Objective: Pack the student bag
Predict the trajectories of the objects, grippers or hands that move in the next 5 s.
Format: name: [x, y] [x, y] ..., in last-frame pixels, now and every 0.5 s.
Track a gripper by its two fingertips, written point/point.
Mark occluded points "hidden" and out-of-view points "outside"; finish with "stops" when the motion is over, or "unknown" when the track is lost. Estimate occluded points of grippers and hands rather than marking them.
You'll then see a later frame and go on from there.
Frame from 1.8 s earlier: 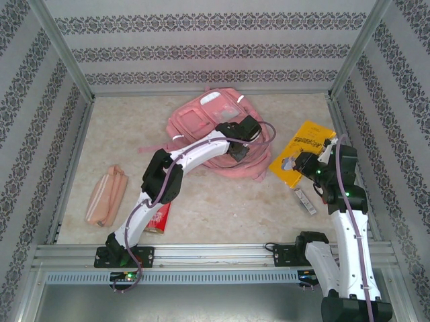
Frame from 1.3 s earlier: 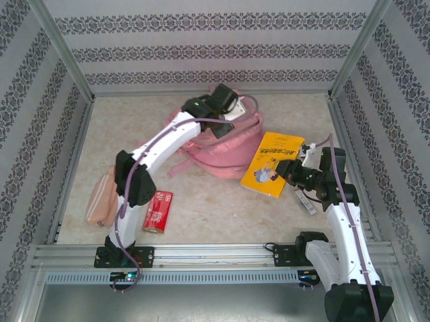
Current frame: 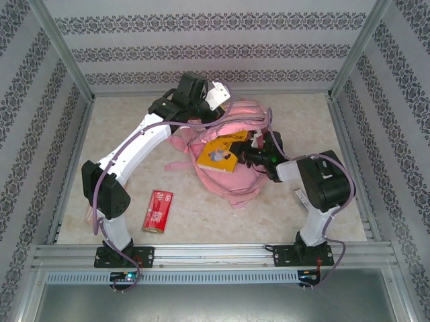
pink backpack: [226, 148] [226, 147] [224, 146] [216, 144] stops
yellow book: [224, 144] [225, 138] [222, 138] [210, 137] stops
robot's left gripper: [222, 109]/[223, 110] [220, 109]/[220, 109] [217, 107]/[217, 107] [210, 104]/[211, 104] [211, 105]/[211, 105] [211, 106]/[211, 106] stops
robot's right gripper: [226, 149]/[227, 150] [226, 139]/[228, 144] [228, 143]/[231, 146] [213, 143]/[216, 146] [222, 147]/[230, 155] [216, 164]/[224, 172] [213, 167]/[220, 176] [220, 159]/[224, 163] [216, 156]/[225, 164] [213, 157]/[219, 167] [211, 155]/[217, 165]

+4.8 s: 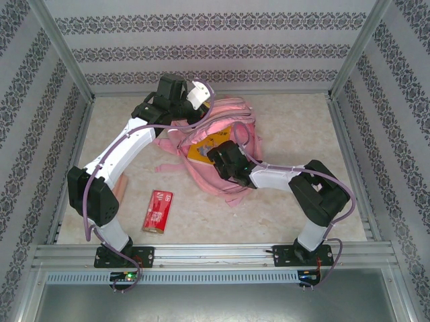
pink backpack: [218, 146] [218, 146] [218, 146] [217, 145] [216, 146] [215, 148] [216, 147] [216, 147] [217, 145] [222, 141] [226, 141]
robot's left gripper: [210, 108]/[210, 108] [208, 108]/[209, 108] [209, 108]/[209, 108] [209, 108]/[209, 108] [209, 108]/[209, 108] [210, 116]/[210, 117] [208, 126]/[218, 135] [160, 145]/[177, 139] [170, 149]/[174, 147] [186, 159]/[186, 159] [194, 167]/[194, 167]
robot's right gripper: [211, 155]/[217, 165] [207, 156]/[213, 166] [213, 158]/[220, 167] [223, 152]/[228, 157] [233, 144]/[239, 148] [240, 149]/[249, 153] [253, 175]/[262, 176] [216, 192]/[225, 188] [233, 183]/[237, 183] [259, 157]/[264, 158] [212, 198]/[222, 195]

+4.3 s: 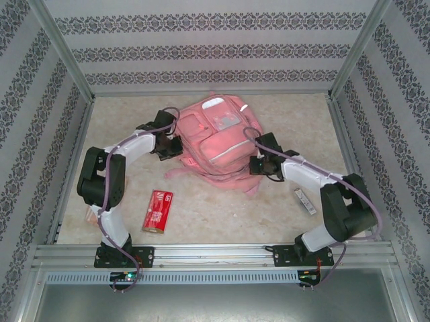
pink backpack: [220, 142] [224, 141] [229, 141] [232, 141] [232, 140] [232, 140] [232, 141] [232, 141] [220, 138] [212, 136] [210, 138]
robot's left gripper: [179, 154]/[179, 154] [192, 164]/[192, 164] [199, 167]/[199, 167] [202, 166]/[202, 166] [203, 165]/[203, 165] [202, 165]/[202, 165] [201, 166]/[201, 166] [200, 166]/[200, 166] [182, 148]/[182, 148] [164, 141]/[173, 136] [185, 183]/[194, 175]
robot's right gripper: [254, 167]/[256, 167] [237, 169]/[246, 168] [197, 191]/[207, 188] [199, 181]/[211, 177] [202, 178]/[214, 173] [208, 174]/[211, 172] [216, 182]/[216, 182] [228, 187]/[228, 187] [243, 187]/[243, 187] [217, 185]/[217, 185] [204, 188]/[204, 187]

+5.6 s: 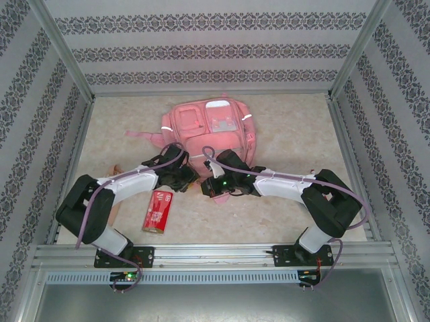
pink backpack: [210, 140] [208, 140] [217, 133] [229, 139] [234, 141] [234, 142] [234, 142] [236, 140] stops
robot's left gripper: [192, 184]/[197, 179] [189, 170]/[189, 170] [180, 152]/[181, 152] [181, 119]/[189, 117] [179, 171]/[189, 166] [191, 176]/[202, 168] [190, 175]/[198, 170] [189, 169]/[190, 169] [191, 169]/[191, 169] [197, 168]/[206, 168] [207, 156]/[216, 165]
robot's right gripper: [201, 190]/[201, 190] [228, 178]/[228, 178] [242, 174]/[242, 174] [225, 184]/[225, 184] [216, 185]/[216, 185] [215, 189]/[215, 189] [213, 189]/[213, 189] [233, 189]/[233, 189] [255, 182]/[255, 183] [255, 172]/[277, 175] [270, 166]/[291, 174]

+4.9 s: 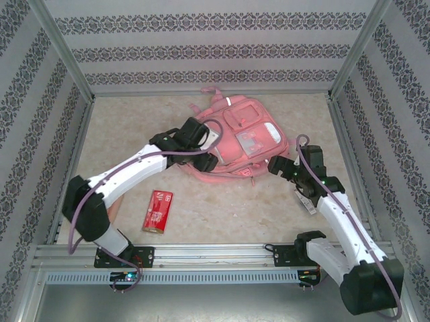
robot's left gripper: [203, 155]/[213, 163] [213, 154]/[220, 166] [212, 159]/[216, 169] [217, 152]/[218, 152] [219, 145]/[222, 156] [216, 143]/[219, 165] [222, 151]/[223, 156] [224, 148]/[224, 149] [224, 147]/[224, 147] stops
robot's right gripper: [273, 163]/[294, 171] [269, 169]/[290, 176] [266, 174]/[286, 179] [258, 164]/[275, 164] [253, 167]/[265, 165] [260, 161]/[272, 160] [258, 160]/[270, 159] [253, 165]/[267, 161] [252, 163]/[261, 159] [255, 157]/[255, 157] [243, 162]/[243, 162]

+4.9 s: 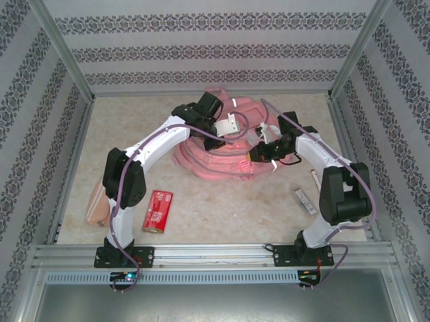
pink backpack: [230, 139] [234, 141] [236, 141] [235, 143] [234, 144] [233, 145] [232, 145] [233, 146] [238, 146] [240, 142] [241, 141]
robot's left gripper: [223, 143]/[223, 144] [226, 147]/[226, 147] [229, 149]/[229, 149] [229, 152]/[229, 152] [229, 156]/[229, 157] [227, 159]/[227, 159] [225, 157]/[225, 159] [220, 153]/[223, 158] [201, 168]/[206, 172] [203, 164]/[209, 169] [217, 165]/[219, 167]
robot's right gripper: [247, 159]/[247, 159] [232, 167]/[232, 167] [226, 167]/[231, 168] [246, 164]/[254, 153] [237, 163]/[240, 150] [234, 160]/[235, 150] [235, 163]/[236, 151] [233, 166]/[233, 153] [228, 166]/[228, 164] [232, 148]/[232, 148] [233, 144]/[233, 144]

